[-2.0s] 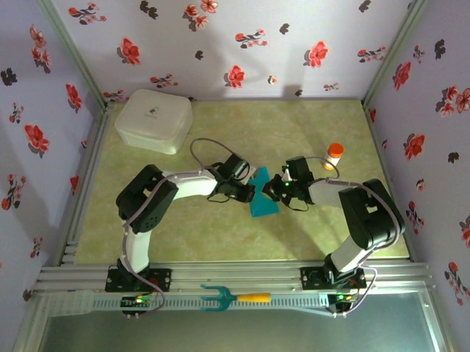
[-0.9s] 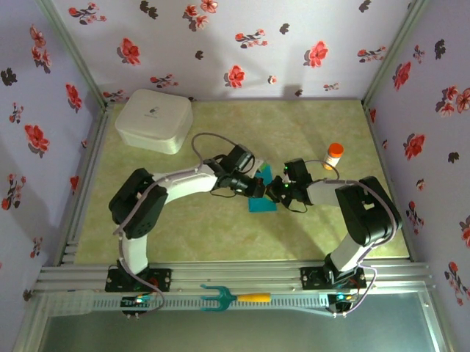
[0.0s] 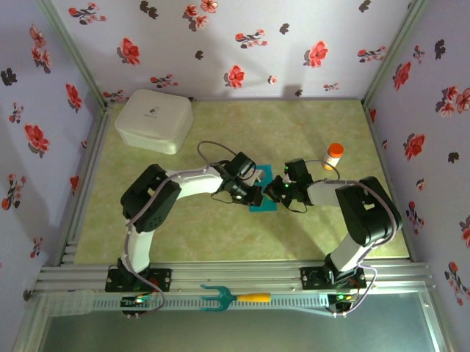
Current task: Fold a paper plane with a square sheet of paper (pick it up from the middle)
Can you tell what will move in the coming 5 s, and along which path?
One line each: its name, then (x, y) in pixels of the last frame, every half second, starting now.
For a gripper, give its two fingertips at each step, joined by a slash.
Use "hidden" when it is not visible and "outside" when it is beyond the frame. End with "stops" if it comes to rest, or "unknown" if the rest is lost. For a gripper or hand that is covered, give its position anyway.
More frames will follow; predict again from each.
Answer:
robot's left gripper: (261, 205)/(261, 205) (259, 205)/(259, 206) (256, 206)/(256, 206) (257, 206)/(258, 206) (260, 206)/(260, 206) (257, 207)/(258, 207) (255, 207)/(255, 207) (256, 202)/(256, 202) (257, 205)/(257, 205) (254, 207)/(254, 207) (249, 211)/(249, 211)

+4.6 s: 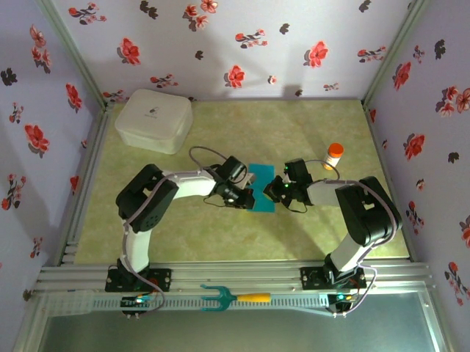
robot's left gripper: (253, 208)/(253, 208) (248, 210)/(248, 210) (256, 195)/(257, 195) (253, 202)/(253, 202) (252, 202)/(253, 202) (252, 202)/(253, 202) (252, 201)/(252, 201) (252, 198)/(253, 198) (263, 196)/(264, 196) (258, 203)/(258, 203) (252, 207)/(253, 207)
robot's right gripper: (265, 193)/(265, 194) (265, 193)/(265, 194) (265, 193)/(265, 194) (265, 193)/(265, 193) (258, 196)/(259, 196) (271, 184)/(271, 185) (268, 181)/(268, 182) (267, 187)/(267, 188) stops

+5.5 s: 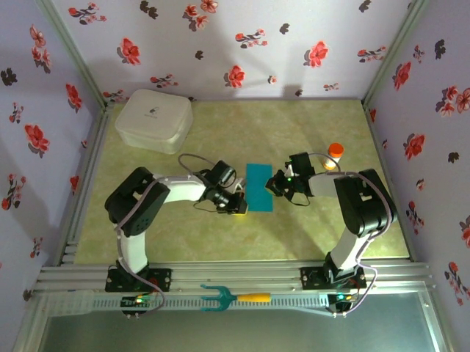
teal sheet of paper: (259, 188) (260, 189) (260, 190) (264, 193) (264, 193) (263, 192) (263, 191) (264, 188) (265, 186) (287, 183) (272, 193)
robot's left gripper: (246, 213)/(247, 213) (256, 184)/(257, 184) (251, 195)/(251, 195) (255, 199)/(256, 199) (255, 199)/(256, 199) (255, 199)/(255, 199) (255, 199)/(255, 199) (254, 199)/(255, 199) (247, 187)/(253, 187) (207, 171)/(214, 170) (183, 169)/(191, 167)
robot's right gripper: (267, 188)/(267, 188) (267, 188)/(268, 189) (271, 192)/(276, 197) (266, 202)/(273, 208) (269, 206)/(277, 213) (263, 196)/(272, 204) (265, 185)/(273, 192) (268, 185)/(270, 187) (273, 182)/(273, 182) (288, 174)/(288, 174) (263, 186)/(264, 185)

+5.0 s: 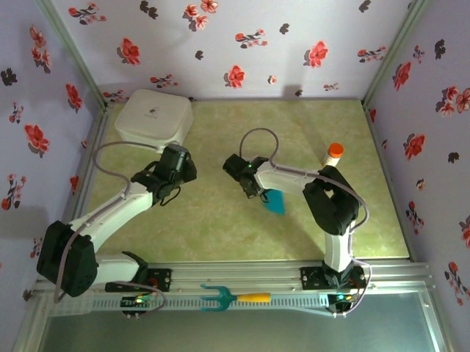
teal sheet of paper: (272, 193) (266, 192) (264, 191) (260, 191) (255, 186) (253, 185) (253, 185) (252, 185) (248, 185) stops
robot's left gripper: (183, 169)/(190, 167) (196, 174)/(202, 172) (226, 179)/(231, 178) (230, 183)/(236, 181) (234, 187)/(240, 185) (238, 191)/(243, 189) (240, 191)/(244, 190) (243, 189)/(243, 189) (237, 187)/(237, 187) stops
robot's right gripper: (262, 186)/(264, 186) (260, 185)/(267, 186) (272, 200)/(272, 200) (269, 206)/(270, 206) (263, 200)/(263, 200) (262, 199)/(262, 200) (262, 199)/(262, 199) (261, 198)/(262, 200) (251, 192)/(261, 192) (238, 212)/(247, 201) (237, 209)/(246, 197)

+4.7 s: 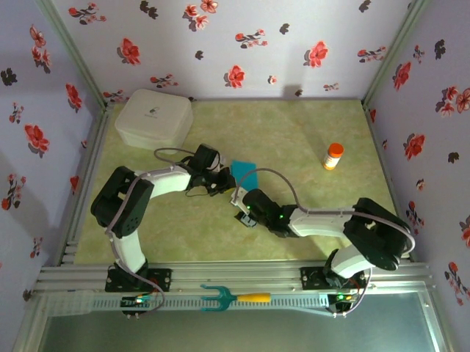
teal sheet of paper: (246, 185) (245, 185) (245, 185) (244, 185) (244, 185) (243, 184) (239, 190) (236, 196) stops
robot's left gripper: (236, 187)/(236, 187) (236, 187)/(236, 187) (236, 187)/(236, 187) (236, 187)/(236, 187) (235, 188)/(236, 187) (231, 188)/(237, 185) (222, 171)/(227, 168) (239, 174)/(240, 174) (238, 186)/(239, 186) stops
robot's right gripper: (239, 211)/(248, 200) (238, 207)/(245, 197) (242, 203)/(245, 199) (242, 204)/(246, 199) (242, 203)/(245, 199) (242, 203)/(242, 203) (236, 207)/(236, 207) (233, 213)/(233, 213) (235, 212)/(235, 212) (243, 207)/(243, 207) (244, 206)/(245, 206)

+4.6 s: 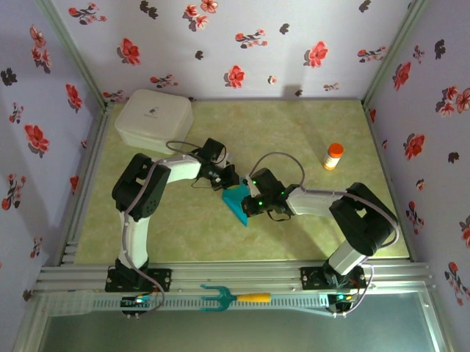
robot's left gripper: (239, 186)/(239, 185) (239, 186)/(239, 185) (239, 185)/(240, 185) (239, 185)/(240, 185) (231, 169)/(233, 167) (239, 193)/(239, 193) (237, 199)/(238, 198) (236, 201)/(237, 201) (233, 207)/(233, 206) stops

